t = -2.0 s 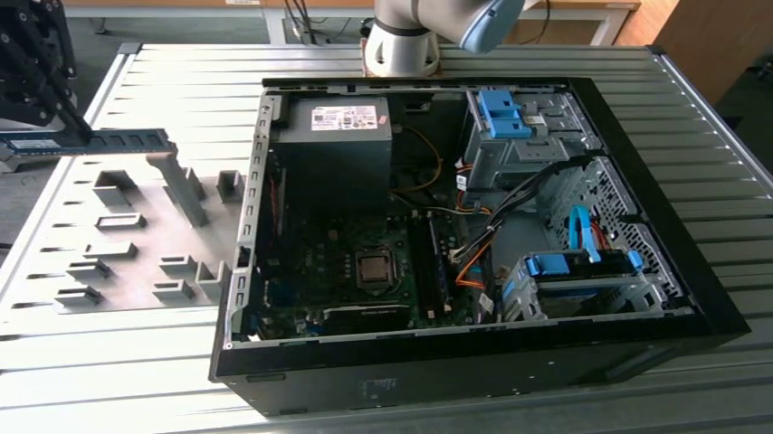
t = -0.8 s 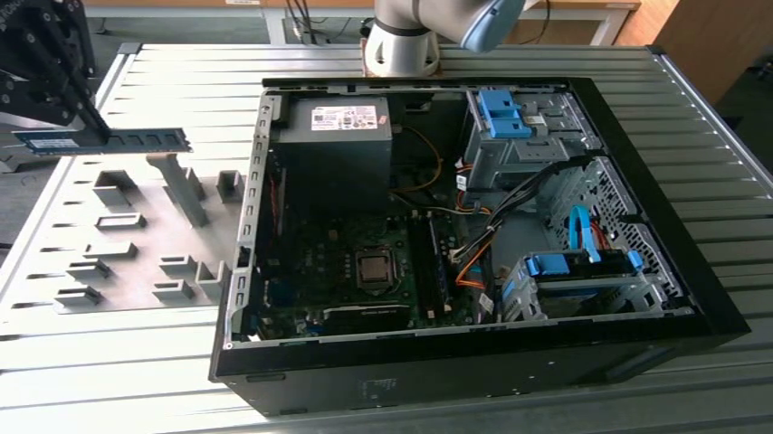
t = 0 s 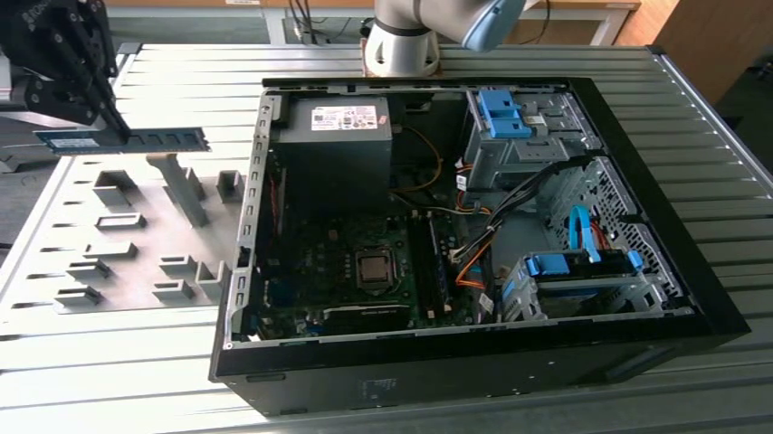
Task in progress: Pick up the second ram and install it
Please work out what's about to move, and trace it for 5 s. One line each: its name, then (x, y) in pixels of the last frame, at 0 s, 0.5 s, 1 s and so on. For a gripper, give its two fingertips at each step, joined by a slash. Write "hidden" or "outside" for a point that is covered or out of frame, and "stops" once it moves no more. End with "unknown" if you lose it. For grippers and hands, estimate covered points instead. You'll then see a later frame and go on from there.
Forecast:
blue RAM stick: (122, 141) (139, 140) (165, 139) (192, 138) (219, 138) (246, 137) (272, 137) (299, 136) (324, 136) (350, 135) (376, 134)
gripper: (121, 146)/(119, 150) (137, 146)/(135, 149) (161, 145)/(160, 149) (188, 145)/(187, 148) (215, 144)/(214, 148) (241, 144)/(241, 147) (267, 143)/(267, 146) (293, 142)/(293, 146) (318, 142)/(318, 145) (343, 141)/(343, 144) (368, 141)/(368, 144)

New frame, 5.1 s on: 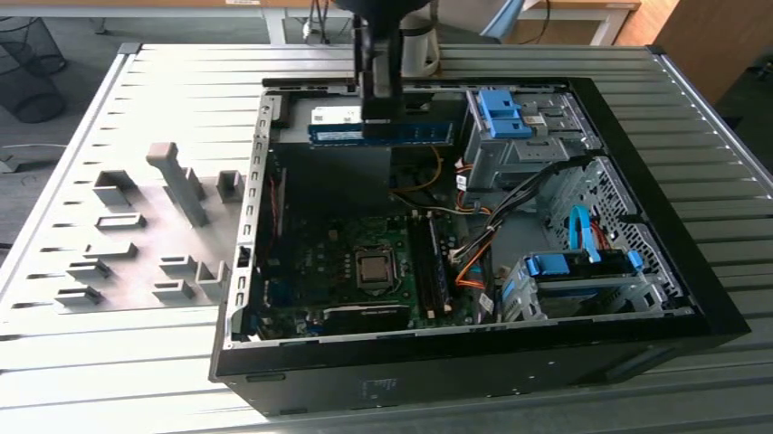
blue RAM stick: (382, 134) (403, 134) (416, 134) (416, 134) (416, 134) (417, 135) (417, 138) stops
gripper: (373, 140)/(373, 144) (397, 140)/(397, 143) (408, 140)/(409, 143) (409, 140)/(409, 143) (409, 140)/(409, 143) (409, 140)/(409, 144) (409, 143)/(409, 146) stops

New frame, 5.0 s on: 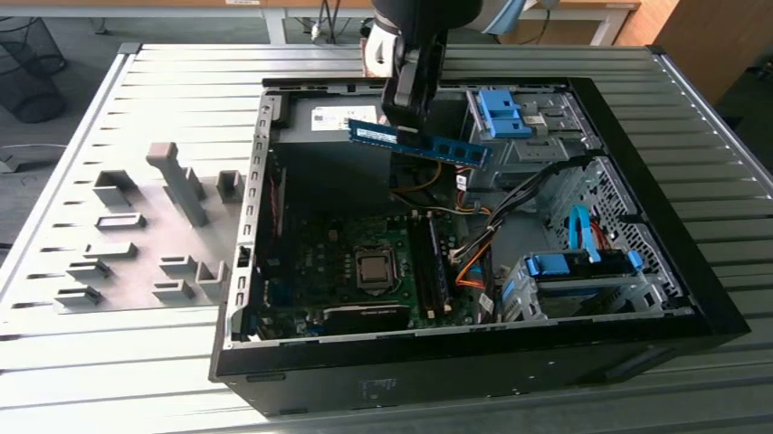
blue RAM stick: (418, 143) (418, 143) (418, 144) (418, 145) (418, 146) (418, 148) (418, 150) (418, 152) (418, 155) stops

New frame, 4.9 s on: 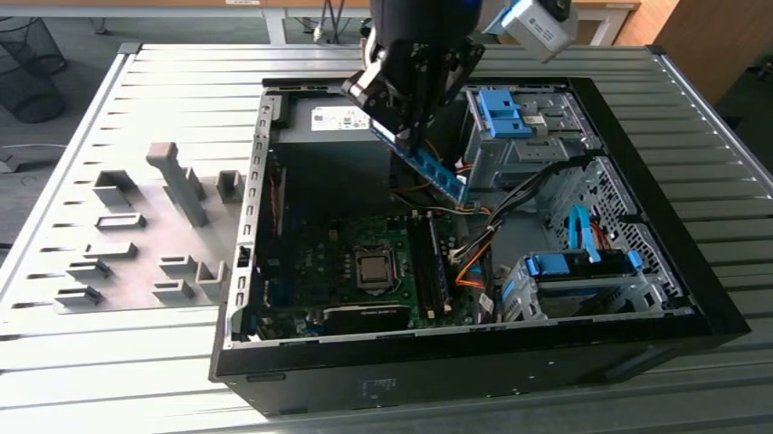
blue RAM stick: (418, 159) (418, 161) (418, 163) (417, 165) (416, 167) (414, 168) stops

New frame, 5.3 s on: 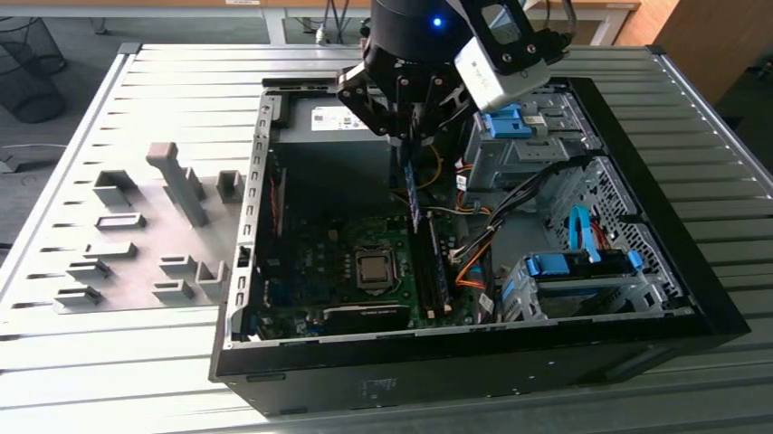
blue RAM stick: (409, 172) (409, 173) (408, 174) (408, 178) (408, 181) (408, 184) (408, 184) (409, 186) stops
gripper: (409, 168)/(405, 168) (409, 168)/(405, 168) (409, 170)/(405, 170) (409, 173)/(404, 173) (408, 176)/(404, 176) (408, 179)/(404, 179) (408, 179)/(404, 179) (408, 179)/(404, 180) (412, 183)/(407, 184) stops

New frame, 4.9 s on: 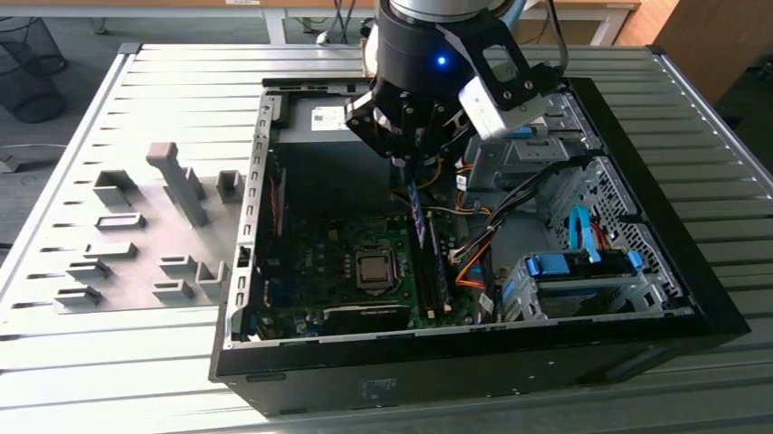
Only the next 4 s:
blue RAM stick: (413, 190) (413, 190) (416, 196) (418, 201) (420, 207) (421, 213) (422, 218) (424, 223) (425, 228)
gripper: (412, 185)/(408, 185) (412, 185)/(408, 185) (414, 187)/(410, 187) (417, 192)/(413, 192) (419, 197)/(416, 197) (419, 204)/(416, 204) (420, 209)/(417, 209) (424, 214)/(420, 214) (425, 218)/(421, 218)

